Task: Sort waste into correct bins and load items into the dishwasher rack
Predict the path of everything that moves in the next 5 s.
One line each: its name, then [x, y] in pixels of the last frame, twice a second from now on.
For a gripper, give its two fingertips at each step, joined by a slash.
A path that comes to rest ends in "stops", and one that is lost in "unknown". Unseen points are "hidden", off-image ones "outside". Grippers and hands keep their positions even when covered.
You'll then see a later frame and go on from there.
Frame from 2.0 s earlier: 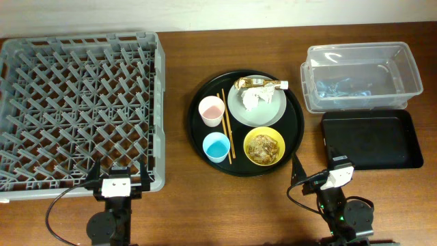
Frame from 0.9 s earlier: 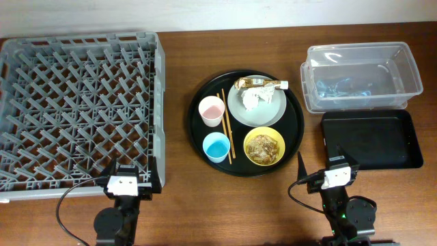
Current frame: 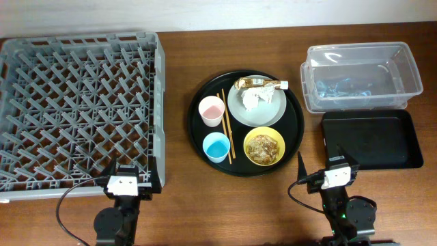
robot's left gripper: [116, 157]/[153, 158] [116, 157]/[153, 158] [116, 157]/[153, 158] [113, 149]/[153, 152] [103, 113]/[146, 119] [108, 73]/[148, 79] [120, 77]/[158, 82] [109, 79]/[150, 77] [91, 78]/[133, 71] stops
robot's right gripper: [299, 152]/[335, 145] [299, 152]/[335, 145] [300, 152]/[336, 144] [308, 144]/[349, 136] [314, 120]/[357, 108] [296, 101]/[331, 86] [271, 98]/[297, 88] [290, 84]/[327, 89] [255, 72]/[281, 90] [249, 78]/[270, 99] [251, 87]/[269, 103]

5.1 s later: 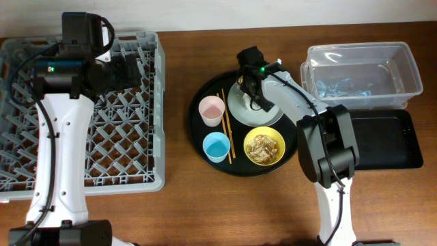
crumpled white napkin: [257, 97] [271, 89] [310, 68] [334, 86] [340, 89] stops
gold snack wrapper: [261, 83] [261, 81] [263, 80] [263, 80] [263, 79] [263, 76] [264, 72] [265, 69] [265, 70] [265, 73] [295, 64]
robot's right gripper: [253, 89]/[268, 102] [253, 101]/[253, 101] [355, 45]/[356, 46] [329, 45]/[354, 66] [253, 55]/[275, 70] [253, 76]/[272, 90] [253, 78]/[269, 88] [270, 48]/[290, 61] [266, 61]/[286, 72] [271, 68]/[275, 70] [276, 58]/[276, 58]

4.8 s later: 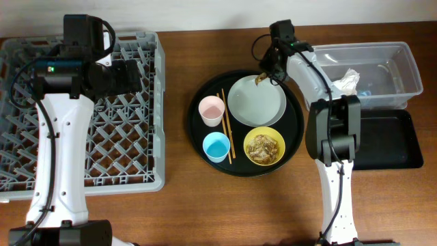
gold snack wrapper: [264, 76] [340, 46] [343, 71] stops
yellow bowl: [264, 146] [264, 146] [264, 146] [264, 146] [264, 146] [264, 146] [264, 146] [266, 147] [271, 149] [302, 137] [344, 123]
brown food scraps: [263, 149] [263, 149] [263, 149] [263, 149] [263, 149] [263, 149] [263, 149] [265, 150] [269, 152] [300, 140] [342, 126]
robot's right gripper: [271, 68]/[271, 68] [344, 32]/[344, 32] [358, 33]/[377, 52] [306, 38]/[331, 44] [260, 128]/[279, 128] [244, 140]/[258, 141] [245, 133]/[256, 135] [244, 138]/[253, 140] [251, 145]/[252, 145] [276, 129]/[276, 129] [327, 116]/[327, 116]

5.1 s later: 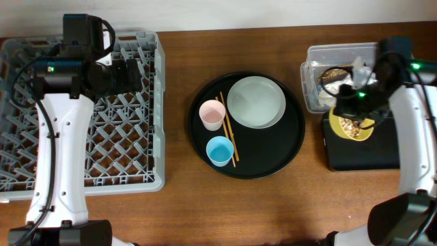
yellow bowl: [352, 121] [355, 122] [359, 117] [366, 115] [374, 112] [382, 110] [380, 111] [376, 117] [376, 126] [355, 113] [281, 128]
brown food scraps: [350, 124] [357, 127] [363, 125] [367, 138] [365, 141] stops
robot's right gripper: [334, 112]/[334, 112] [347, 115]/[347, 115] [359, 112]/[359, 112] [364, 111]/[364, 111] [384, 111]/[384, 111] [387, 110]/[387, 110] [388, 109]/[388, 109] [386, 111]/[386, 111] [383, 118]/[383, 118] [362, 101]/[361, 101] [270, 125]/[270, 125]

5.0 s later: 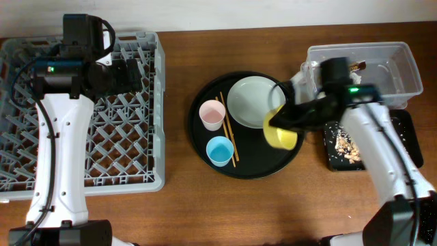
yellow bowl: [281, 128] [272, 143] [267, 143] stops
pink cup: [212, 115] [212, 115] [212, 116] [212, 116] [212, 116] [216, 115] [214, 116] [212, 116] [212, 115] [213, 103] [215, 83]
robot's left gripper: [94, 85]/[134, 78] [94, 85]/[134, 78] [94, 85]/[134, 78] [129, 91]/[164, 83] [175, 100]/[206, 95] [137, 104]/[164, 90] [135, 104]/[164, 89] [134, 105]/[164, 89] [134, 104]/[164, 89] [162, 84]/[178, 70] [190, 77]/[187, 67]
robot's right gripper: [270, 125]/[270, 125] [254, 142]/[254, 142] [238, 145]/[249, 145] [285, 92]/[303, 96] [260, 88]/[277, 89] [214, 110]/[223, 111] [216, 113]/[223, 113] [222, 107]/[232, 107] [224, 115]/[224, 115] [239, 80]/[240, 80] [227, 75]/[227, 75]

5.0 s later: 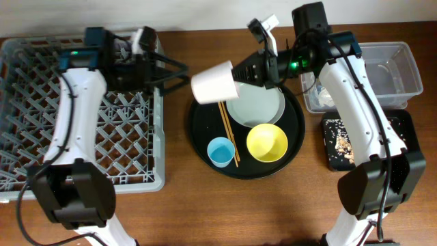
pink cup: [215, 83] [205, 79] [195, 75] [193, 75] [191, 74] [179, 74] [147, 89] [138, 110] [136, 132] [134, 147] [134, 141]
robot's left gripper: [190, 77]/[187, 67] [205, 81]/[203, 74] [202, 81]/[199, 71] [199, 80]/[197, 71] [198, 79]/[196, 71] [183, 72]/[181, 66] [139, 86]/[157, 82] [103, 124]/[127, 119] [92, 144]/[118, 136] [119, 146]/[142, 139] [120, 145]/[141, 139]
robot's right gripper: [227, 75]/[227, 75] [213, 66]/[213, 66] [211, 72]/[211, 71] [209, 73]/[209, 73] [207, 75]/[212, 73] [249, 56]/[256, 58] [254, 78]/[275, 82] [248, 87]/[274, 87] stops

